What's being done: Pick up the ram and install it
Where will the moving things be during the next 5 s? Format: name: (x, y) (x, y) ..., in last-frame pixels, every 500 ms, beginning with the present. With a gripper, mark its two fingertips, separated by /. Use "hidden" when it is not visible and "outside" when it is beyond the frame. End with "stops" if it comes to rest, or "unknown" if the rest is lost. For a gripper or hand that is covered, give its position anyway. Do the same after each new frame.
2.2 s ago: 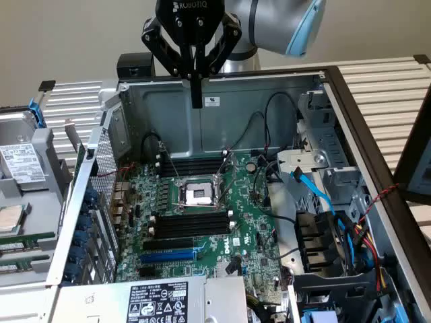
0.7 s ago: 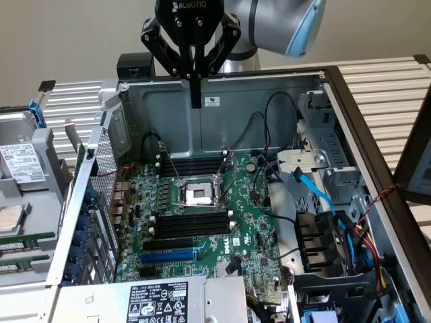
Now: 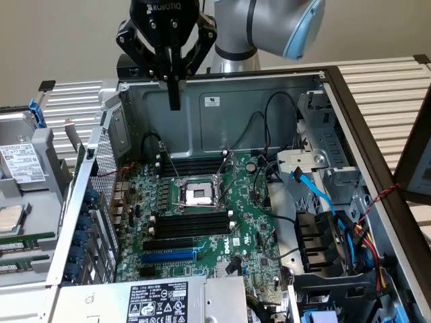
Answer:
black Robotiq gripper: (172, 110)/(178, 110) (156, 112)/(162, 111) (141, 114)/(146, 114) (124, 117)/(130, 117) (108, 120)/(114, 120) (93, 124)/(98, 123) (77, 127)/(82, 126) (61, 131)/(67, 129) (46, 134)/(51, 133) (30, 137)/(36, 136) (15, 141)/(21, 139)

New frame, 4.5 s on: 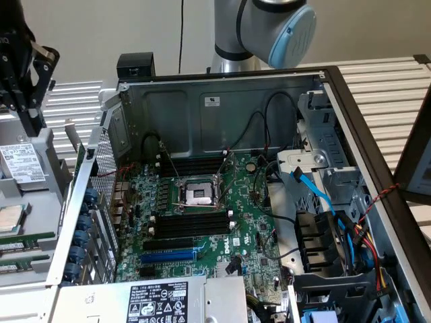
black Robotiq gripper: (30, 137)/(36, 136) (15, 141)/(21, 139) (6, 143)/(11, 141) outside outside outside outside outside outside outside outside

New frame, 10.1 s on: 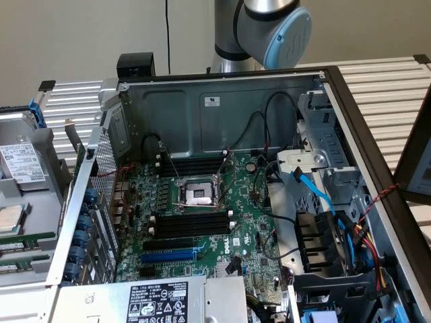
black Robotiq gripper: outside outside outside outside outside outside (0, 196)/(2, 185) (0, 205)/(2, 194) (0, 219)/(1, 208) (0, 229)/(3, 217) (1, 234)/(7, 222)

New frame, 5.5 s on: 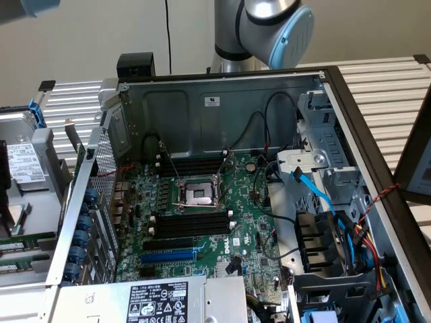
black Robotiq gripper: (3, 238)/(10, 227) (6, 243)/(13, 231) (8, 248)/(15, 236) (11, 253)/(17, 241) (14, 258)/(20, 246) (16, 261)/(22, 249) (18, 263)/(23, 251) (18, 265)/(23, 253) (19, 266)/(24, 254) stops

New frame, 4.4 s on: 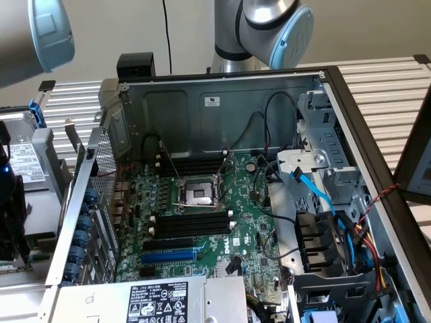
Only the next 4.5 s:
green RAM stick: (18, 264) (18, 264) (18, 263) (18, 263) (18, 262) (18, 262) (17, 262) (14, 255) (10, 245) (5, 234)
black Robotiq gripper: (20, 267)/(25, 255) (20, 266)/(24, 257) (20, 265)/(23, 258) (21, 263)/(22, 259) (21, 263)/(22, 260) (20, 263)/(22, 259) (20, 262)/(22, 259) (16, 255)/(17, 252) (10, 245)/(11, 241) (3, 231)/(4, 228)

